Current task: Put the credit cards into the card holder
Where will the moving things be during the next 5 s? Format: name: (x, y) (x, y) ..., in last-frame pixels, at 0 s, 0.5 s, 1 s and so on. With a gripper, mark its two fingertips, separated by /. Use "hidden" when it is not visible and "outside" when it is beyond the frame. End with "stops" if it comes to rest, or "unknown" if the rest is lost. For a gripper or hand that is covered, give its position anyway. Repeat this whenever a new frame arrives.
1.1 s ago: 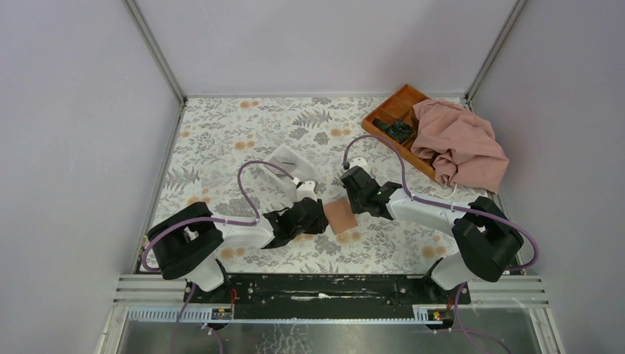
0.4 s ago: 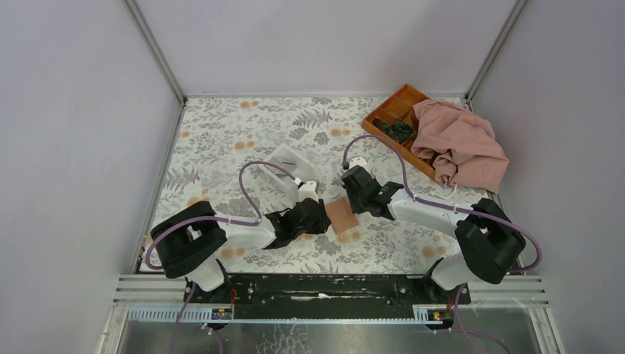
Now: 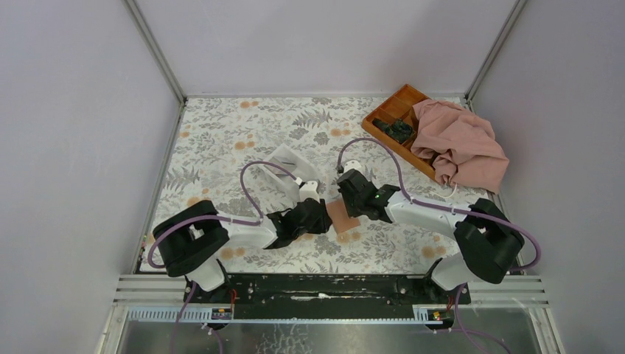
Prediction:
robot's left gripper: (325, 221)/(331, 221) (326, 221)/(332, 221) (326, 220)/(332, 221) (327, 220)/(333, 221) (328, 220)/(334, 221) (328, 221)/(334, 221) (329, 221)/(334, 221) (329, 221)/(335, 221) (329, 221)/(335, 221) (325, 222)/(330, 222) (302, 206)/(312, 205)
robot's right gripper: (351, 207)/(351, 207) (348, 209)/(348, 209) (348, 209)/(348, 209) (348, 209)/(348, 209) (348, 210)/(348, 210) (348, 210)/(348, 210) (347, 210)/(347, 210) (345, 209)/(345, 209) (338, 211)/(344, 209) (339, 208)/(348, 205) (361, 191)/(386, 187)

